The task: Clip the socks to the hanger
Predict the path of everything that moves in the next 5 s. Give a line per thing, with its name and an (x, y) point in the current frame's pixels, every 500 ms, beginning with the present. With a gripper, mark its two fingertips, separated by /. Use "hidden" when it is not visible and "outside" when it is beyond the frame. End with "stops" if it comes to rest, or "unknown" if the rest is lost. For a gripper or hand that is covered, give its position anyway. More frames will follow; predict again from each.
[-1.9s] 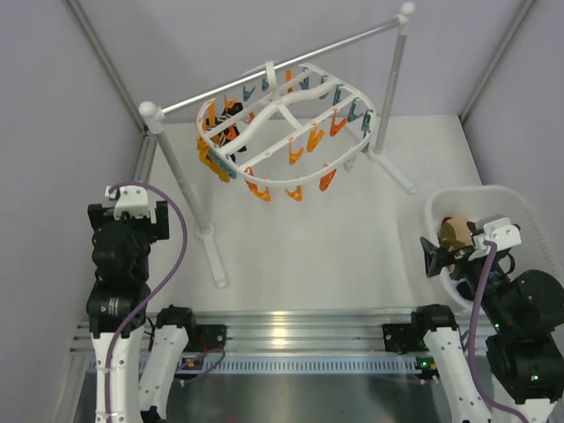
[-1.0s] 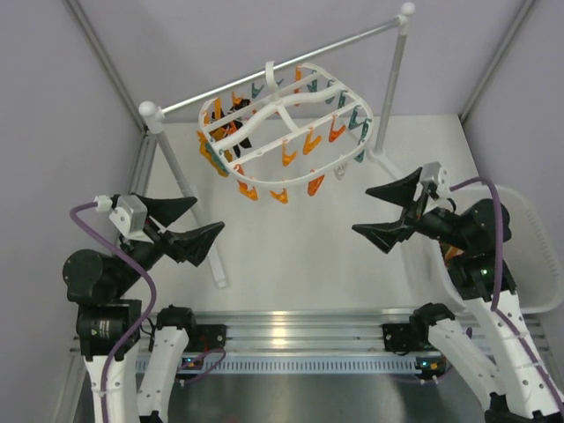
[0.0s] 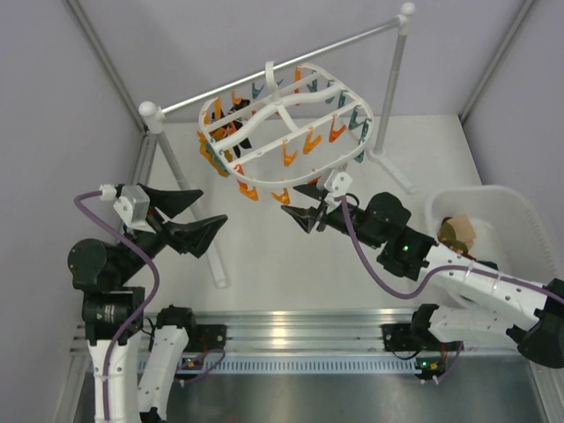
white oval clip hanger: (285, 125) (285, 125) (285, 132) (273, 128) (278, 128) (279, 128) (280, 127) (282, 125) (288, 122) (297, 118) (300, 116)
robot's left gripper: (202, 190)/(225, 212) (209, 190)/(229, 212) (219, 179)/(232, 200) (227, 185)/(235, 195) (248, 189)/(255, 196) (257, 183)/(267, 188) (260, 180)/(269, 182) (259, 177)/(269, 179) (263, 178)/(264, 178) (258, 171)/(259, 171) (261, 171)/(261, 171)
robot's right gripper: (282, 205)/(293, 187) (279, 197)/(285, 184) (271, 200)/(273, 195) (266, 194)/(269, 190) (259, 191)/(262, 187) (258, 191)/(261, 186) (262, 188)/(266, 184) (263, 188)/(267, 183) (262, 189)/(267, 184) (266, 227)/(282, 198) (336, 226)/(359, 198)

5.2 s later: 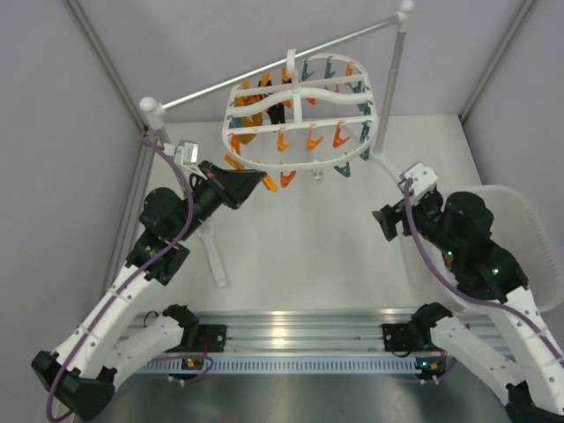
tan striped sock with maroon cuff: hidden (457, 234) (457, 234) (457, 234) (459, 232) (466, 227) (470, 221) (460, 200) (485, 213) (470, 231) (464, 239)
tan striped sock with maroon cuff: (455, 249) (455, 249) (455, 249) (455, 249) (456, 248) (458, 246) (461, 242) (466, 233) stops
robot's right gripper: (373, 211)/(401, 190) (461, 231)/(489, 224) (457, 272)/(473, 265) (465, 262)/(478, 256) (464, 259)/(468, 257) (472, 255)/(472, 255) (486, 209)/(487, 209) (483, 179)/(483, 179) (550, 213)/(552, 214) (484, 228)/(485, 229) (465, 207)/(484, 210)

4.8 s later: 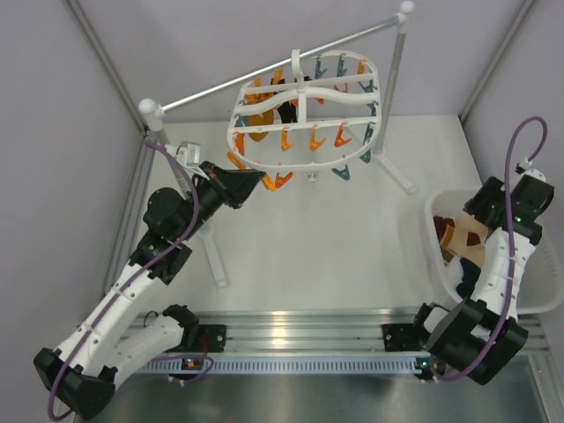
tan striped sock with maroon cuff: (464, 238) (464, 242) (458, 244) (460, 244) (465, 247) (464, 248) (464, 249) (465, 250) (463, 250) (467, 246) (475, 239)
robot's right gripper: (468, 204)/(483, 214) (446, 243)/(466, 231) (428, 247)/(439, 230) (442, 237)/(442, 236) (464, 246)/(464, 245) (445, 247)/(456, 230) (438, 246)/(444, 239) (465, 225)/(466, 224) (430, 248)/(441, 230) (436, 237)/(438, 234) (467, 214)/(468, 212)

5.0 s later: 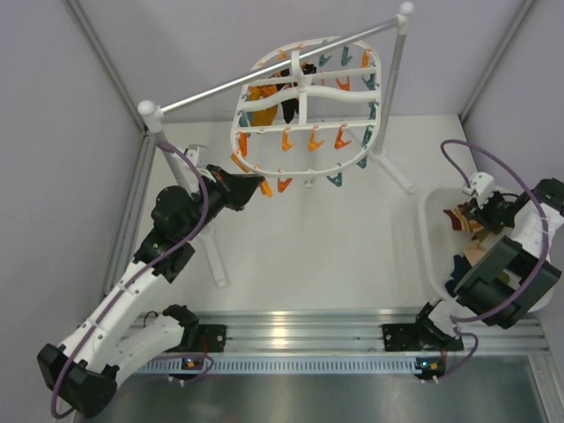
tan striped sock with maroon cuff: (475, 239) (476, 242) (475, 244) (475, 244) (476, 244) (478, 241) (488, 223) (445, 199) (378, 206) (323, 227) (307, 231)
tan striped sock with maroon cuff: (468, 221) (463, 227) (461, 231) stops
robot's right gripper: (467, 214)/(468, 212) (457, 221)/(458, 220) (460, 229)/(462, 228) (457, 228)/(473, 222) (467, 227)/(469, 227) (474, 220)/(475, 220) (480, 211)/(481, 210) (492, 139)/(494, 138) (378, 180)/(379, 179) (320, 209)/(321, 208) (298, 207)/(299, 206)

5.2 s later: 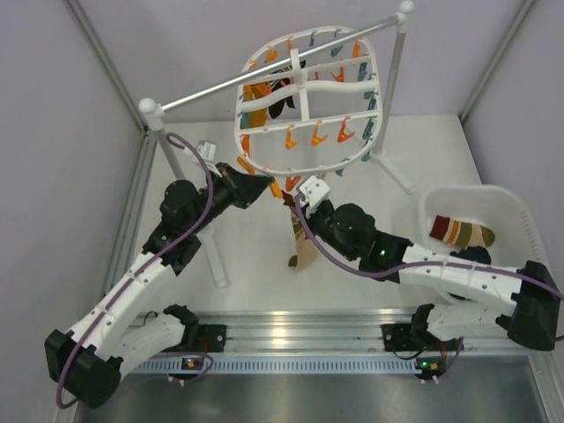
white oval clip hanger: (308, 102) (308, 103) (308, 103) (308, 105) (308, 108) (308, 110) stops
tan striped sock with maroon cuff: (300, 233) (295, 231) (289, 229) (288, 228) (287, 225) (286, 220) (290, 220) (297, 220) (294, 220) (282, 220) (278, 220)
robot's left gripper: (269, 177)/(270, 177) (270, 177)/(271, 177) (271, 177)/(271, 177) (267, 176)/(273, 176) (256, 175)/(271, 176) (246, 176)/(263, 176) (242, 170)/(260, 170) (242, 169)/(259, 169) (244, 174)/(260, 178) (268, 181)/(276, 192) (286, 186)/(295, 198)
robot's right gripper: (292, 205)/(293, 204) (284, 200)/(285, 199) (280, 198)/(281, 197) (281, 197)/(282, 196) (280, 192)/(281, 191) (275, 205)/(287, 192) (326, 209)/(339, 195) (324, 198)/(338, 182) (315, 186)/(324, 175) (319, 180)/(322, 177) (311, 188)/(314, 185)

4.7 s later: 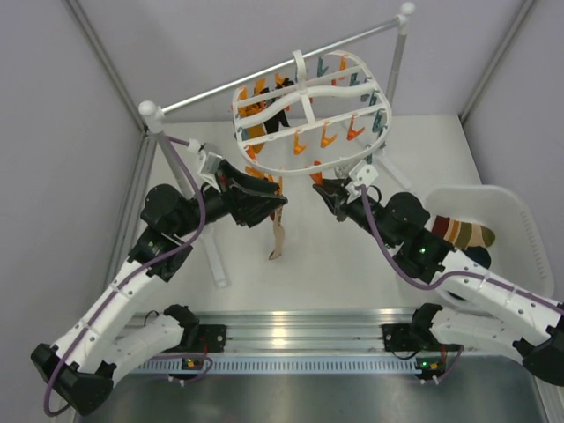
tan striped sock with maroon cuff: (277, 219) (279, 220) (281, 220) (279, 220) (276, 218) (268, 213) (261, 208) (262, 209) (259, 208) (252, 202) (260, 207)
robot's left gripper: (278, 185)/(285, 197) (297, 190)/(308, 199) (293, 178)/(307, 182) (293, 175)/(297, 176) (289, 173)/(294, 174) (269, 174)/(288, 179) (265, 171)/(280, 175) (267, 167)/(280, 170) (266, 162)/(277, 165) (272, 163)/(275, 164) (276, 176)/(278, 177)
robot's right gripper: (315, 183)/(318, 180) (312, 187)/(316, 185) (309, 189)/(313, 186) (297, 202)/(307, 193) (304, 194)/(313, 183) (303, 197)/(310, 187) (302, 197)/(307, 190) (295, 208)/(299, 202) (293, 211)/(297, 204) (288, 209)/(293, 201) (280, 202)/(286, 191)

